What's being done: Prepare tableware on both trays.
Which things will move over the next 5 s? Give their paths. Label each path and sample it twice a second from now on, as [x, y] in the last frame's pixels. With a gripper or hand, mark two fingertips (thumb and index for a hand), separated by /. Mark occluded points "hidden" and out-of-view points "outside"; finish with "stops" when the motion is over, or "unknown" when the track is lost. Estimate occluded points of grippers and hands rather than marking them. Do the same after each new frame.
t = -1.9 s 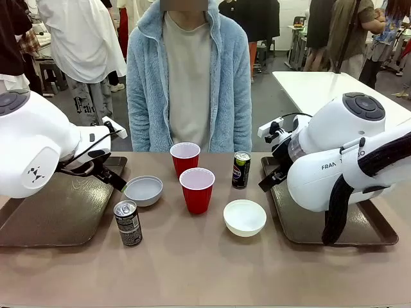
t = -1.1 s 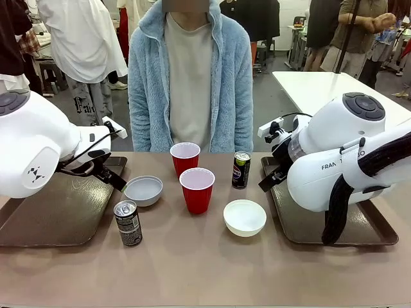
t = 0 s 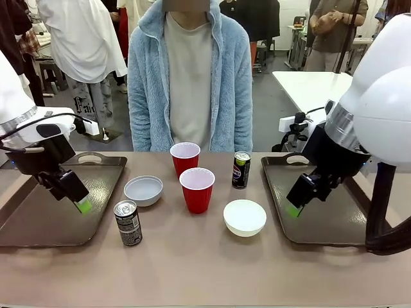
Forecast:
red plastic cup: [186, 162] [186, 162] [186, 162] [186, 162] [186, 162] [186, 162] [186, 162] [184, 155] [178, 109] [176, 75] [152, 92]
hand on the left: outside outside outside outside outside [157, 148]/[148, 159] [178, 144]/[166, 161] [183, 143]/[176, 157] [182, 108]/[179, 121] [185, 84]/[186, 93] [161, 100]/[153, 108]
robot's left gripper: [86, 210]/[64, 198] [75, 178]/[67, 180] [21, 162]/[30, 183] [3, 169]/[9, 193] [3, 173]/[7, 196] stops
robot's right gripper: [320, 199]/[293, 213] [324, 192]/[299, 187] [390, 177]/[375, 151] outside outside outside outside outside [399, 195]/[377, 169] [324, 177]/[288, 166] [297, 191]/[260, 188]

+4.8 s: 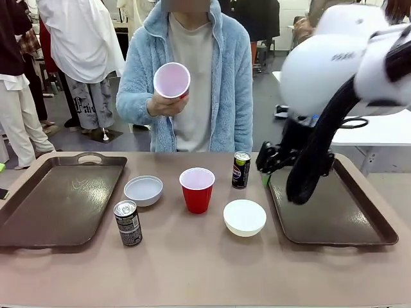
red plastic cup: [172, 81] [112, 114] [45, 150] [47, 164] stops
white bowl: [245, 218] [245, 218] [245, 218] [245, 218] [245, 218] [242, 217] [240, 216] [244, 211] [272, 189] [279, 172] [310, 151]
hand on the left: [182, 89]/[180, 99] [123, 117]/[112, 121] [60, 146]/[42, 142] [69, 160]/[47, 153] outside outside outside outside outside outside outside
hand on the right: outside outside outside outside outside outside outside outside outside [235, 136]/[250, 142] [231, 159]/[245, 161]
robot's right gripper: [301, 190]/[263, 187] [304, 187]/[266, 182] [295, 185]/[260, 179] [282, 200]/[249, 197] [278, 208]/[247, 208] [259, 215]/[254, 215] [259, 214]/[253, 215] [260, 212]/[259, 212] [295, 183]/[294, 183] [305, 164]/[304, 164] [329, 152]/[327, 152]

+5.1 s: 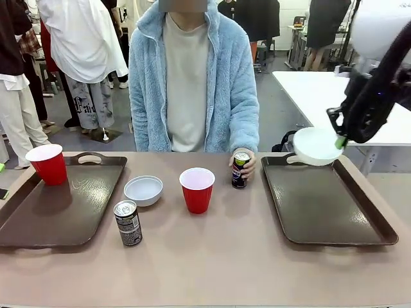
black Pepsi can: [241, 170] [272, 151] [319, 156] [319, 159] stops
white bowl: [318, 146] [335, 164] [358, 185] [343, 181] [327, 177] [318, 189] [315, 197] [315, 200] stops
hand on the left: outside outside outside outside outside outside outside outside [145, 151]/[139, 156] [146, 140]/[142, 147] [136, 157]/[121, 170]
hand on the right: [230, 165]/[244, 166] [263, 147]/[277, 146] [312, 153]/[329, 148] outside outside outside outside outside outside outside outside
robot's right gripper: [340, 148]/[338, 148] [356, 168]/[355, 167] [403, 189]/[401, 189] [384, 181]/[382, 180] [348, 181]/[347, 181] [339, 193]/[338, 193] [342, 201]/[329, 199] [348, 202]/[325, 198] [360, 189]/[326, 187] stops

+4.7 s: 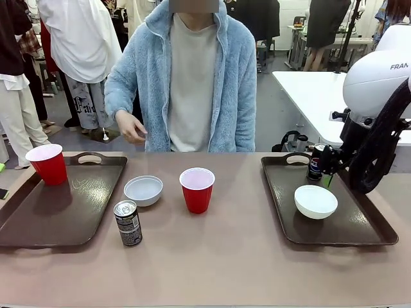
black soda can: [128, 223] [128, 223] [128, 223] [144, 153] [169, 82] [173, 77] [111, 138] [73, 170] [71, 177] stops
hand on the left: [146, 133]/[145, 141] [130, 173]/[106, 189] [143, 221]/[119, 231] [151, 142]/[141, 162] [168, 68]/[177, 87] [167, 65]/[182, 80] [115, 128]/[107, 140] [101, 148]/[85, 157] [130, 133]/[122, 139] outside outside
robot's left gripper: [2, 173]/[6, 196] [4, 172]/[7, 196] [9, 149]/outside [30, 148]/outside [71, 151]/[37, 153] [79, 154]/[46, 153] [57, 177]/[23, 172] [23, 191]/outside [57, 174]/[24, 171] [115, 159]/[82, 161] [140, 165]/[110, 166]
robot's right gripper: [362, 188]/[327, 185] [362, 188]/[327, 185] [374, 190]/[349, 172] [407, 197]/[399, 169] outside stops

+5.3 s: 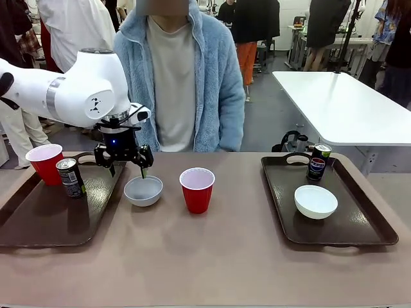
red plastic cup: [197, 190] [197, 190] [197, 190] [198, 160] [199, 100] [214, 66] [275, 130] [290, 163] stops
light grey bowl: [143, 191] [143, 191] [143, 191] [143, 191] [137, 180] [121, 174] [72, 185] [46, 189] [55, 197] [60, 207] [61, 215]
hand on the right: [215, 153]/[224, 158] [206, 151]/[225, 156] [192, 180]/[211, 192] [195, 157]/[209, 171] [195, 103]/[196, 113] [209, 71]/[206, 78] [266, 124]/[289, 131] [272, 159]/[305, 159] outside outside outside
robot's left gripper: [143, 176]/[114, 175] [142, 181]/[114, 181] [134, 188]/[127, 188] [130, 188]/[130, 188] [129, 185]/[128, 185] [104, 166]/[103, 166] [51, 182]/[49, 182] [27, 186]/[26, 186] [40, 196]/[38, 196] [42, 207]/[41, 207] [55, 210]/[33, 209]

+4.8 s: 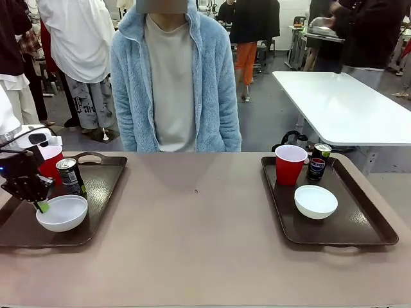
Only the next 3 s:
robot's left gripper: [46, 211]/[42, 211] [50, 208]/[37, 207] [41, 184]/[10, 184] [28, 178]/outside [30, 176]/outside [6, 132]/[2, 151] outside

